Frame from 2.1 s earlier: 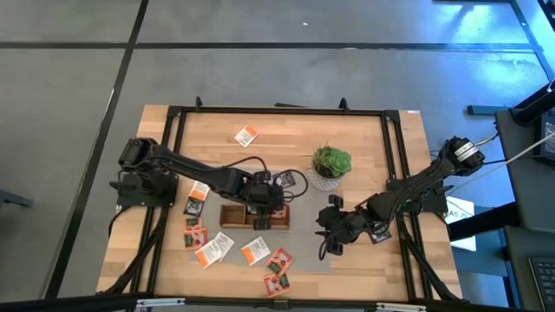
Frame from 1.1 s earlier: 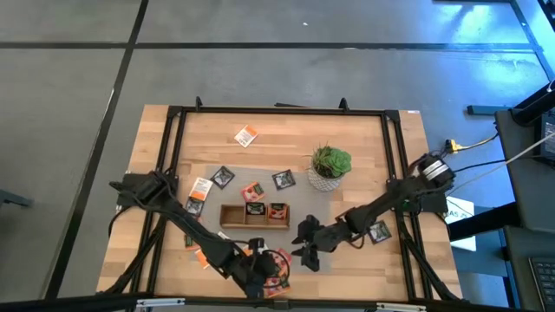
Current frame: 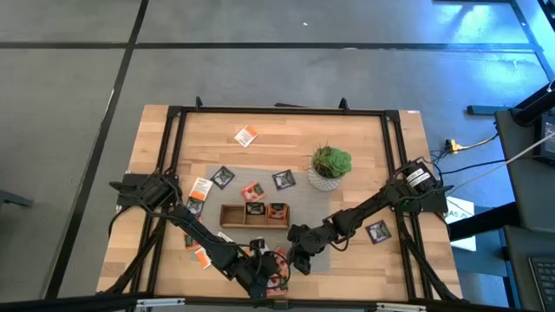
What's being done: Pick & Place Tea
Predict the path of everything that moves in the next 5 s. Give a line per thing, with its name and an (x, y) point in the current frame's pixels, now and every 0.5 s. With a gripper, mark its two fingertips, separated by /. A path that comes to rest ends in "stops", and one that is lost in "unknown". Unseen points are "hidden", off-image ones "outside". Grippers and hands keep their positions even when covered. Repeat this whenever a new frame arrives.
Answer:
red tea packet: (278, 259) (282, 252) (285, 244) (294, 238) (303, 231) (310, 236) (317, 249) (316, 245) (316, 241) (316, 237) (317, 233)
robot's left gripper: (273, 267)/(274, 271) (274, 265)/(274, 269) (279, 253)/(280, 259) (290, 246)/(291, 251) (296, 236)/(297, 242) (305, 239)/(306, 249) (309, 233)/(310, 255) (307, 239)/(306, 261) (304, 239)/(304, 253) (304, 245)/(304, 246) (303, 233)/(303, 233)
robot's right gripper: (288, 261)/(288, 258) (288, 259)/(288, 259) (299, 242)/(299, 242) (317, 238)/(318, 237) (318, 232)/(318, 231) (318, 239)/(318, 238) (326, 247)/(326, 246) (322, 240)/(322, 239) (320, 236)/(320, 235) (320, 237)/(320, 236) (311, 241)/(313, 228)

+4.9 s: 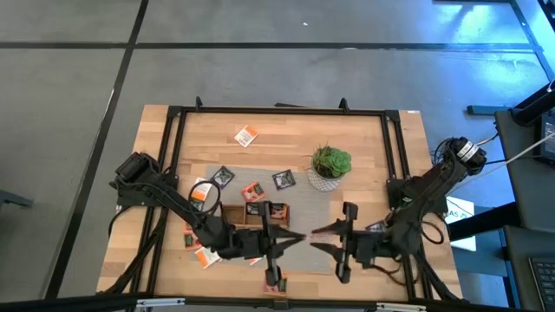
red tea packet: (319, 234) (307, 227) (283, 209) (282, 212) (279, 213) stops
robot's left gripper: (305, 237)/(305, 237) (297, 228)/(297, 228) (274, 213)/(274, 213) (275, 214)/(275, 215) (273, 212)/(273, 213) (272, 213)/(272, 213) (273, 211)/(273, 212) (273, 207)/(274, 213) (265, 253)/(265, 259) (263, 274)/(263, 280) (267, 281)/(266, 287)
robot's right gripper: (311, 244)/(312, 233) (321, 257)/(320, 243) (321, 256)/(321, 241) (320, 254)/(320, 240) (319, 254)/(319, 240) (319, 254)/(319, 240) (319, 254)/(319, 240) (319, 254)/(319, 240) (310, 259)/(310, 245) (295, 281)/(291, 268) (293, 288)/(288, 276)

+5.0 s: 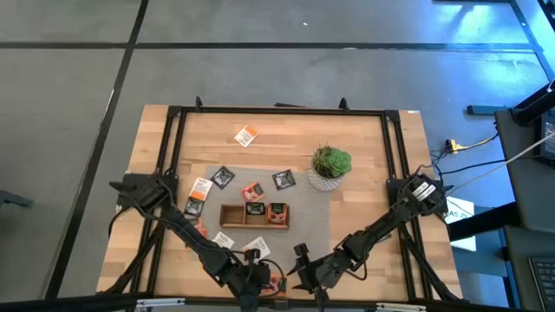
red tea packet: (275, 283) (277, 283) (278, 283) (279, 279) (280, 274) (281, 271) (283, 263) (279, 237) (275, 211) stops
robot's left gripper: (267, 281)/(266, 287) (267, 280)/(267, 285) (270, 280)/(270, 285) (272, 275)/(272, 280) (273, 271)/(274, 276) (274, 270)/(275, 275) (260, 260)/(260, 266) (251, 253)/(251, 259) stops
robot's right gripper: (293, 288)/(288, 276) (290, 280)/(287, 268) (290, 283)/(292, 274) (291, 281)/(294, 273) (289, 277)/(292, 270) (289, 270)/(289, 270) (295, 256)/(295, 256) (288, 217)/(288, 217) (287, 211)/(287, 211) (287, 214)/(287, 209) (289, 212)/(291, 203)

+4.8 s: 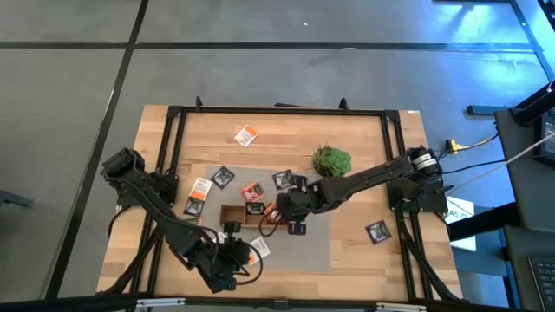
robot's right gripper: (285, 212)/(286, 203) (290, 217)/(292, 208) (287, 215)/(289, 208) (288, 214)/(291, 207) (287, 213)/(289, 210) (288, 211)/(288, 211) (289, 215)/(289, 214) (288, 212)/(288, 212) (287, 214)/(287, 211) (285, 227)/(285, 223) (279, 242)/(280, 238)

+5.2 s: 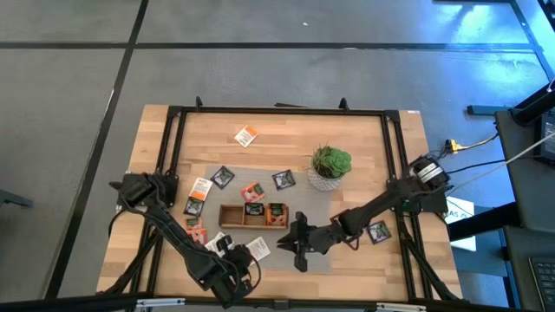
white and orange tea packet: (256, 250) (256, 250) (256, 250) (261, 255) (263, 256) (264, 256) (264, 257) (261, 258) (251, 242) (239, 221) (234, 213)
robot's left gripper: (248, 259)/(250, 263) (248, 257)/(251, 261) (248, 259)/(250, 263) (255, 263)/(257, 267) (256, 262)/(258, 267) (257, 261)/(259, 266) (258, 261)/(260, 266) (256, 265)/(257, 271) (237, 248)/(238, 255) (227, 247)/(228, 254) (228, 246)/(229, 252)
robot's right gripper: (277, 247)/(277, 243) (270, 255)/(271, 248) (270, 256)/(273, 247) (270, 259)/(275, 247) (275, 258)/(279, 248) (269, 264)/(272, 255) (273, 259)/(274, 257) (270, 258)/(270, 257) (257, 223)/(257, 223) (244, 208)/(244, 208) (243, 210)/(243, 210)

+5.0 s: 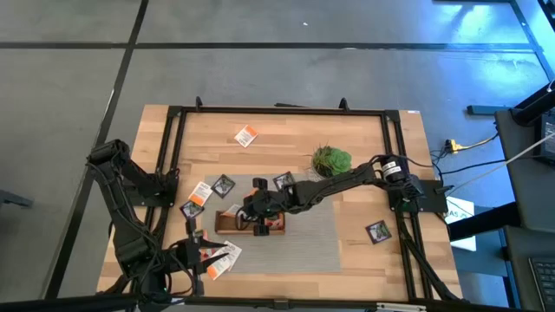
black tea packet: (378, 231) (378, 231) (378, 231) hidden hidden hidden (376, 233) (366, 237) (355, 241) (346, 244) (345, 246)
robot's left gripper: (228, 246)/(229, 252) (228, 246)/(229, 252) (228, 246)/(229, 253) (239, 256)/(240, 262) (274, 262)/(274, 269) (294, 265)/(293, 272) (294, 264)/(293, 270) (300, 264)/(300, 270) (318, 261)/(317, 266) (331, 251)/(330, 256) (335, 250)/(334, 256)
robot's right gripper: (243, 210)/(243, 210) (244, 211)/(244, 210) (245, 212)/(245, 207) (287, 237)/(287, 232) (344, 241)/(346, 237) (362, 235)/(365, 232) (369, 235)/(372, 233) (351, 245)/(354, 242) (339, 251)/(340, 247) (346, 248)/(348, 244) (352, 243)/(355, 240)

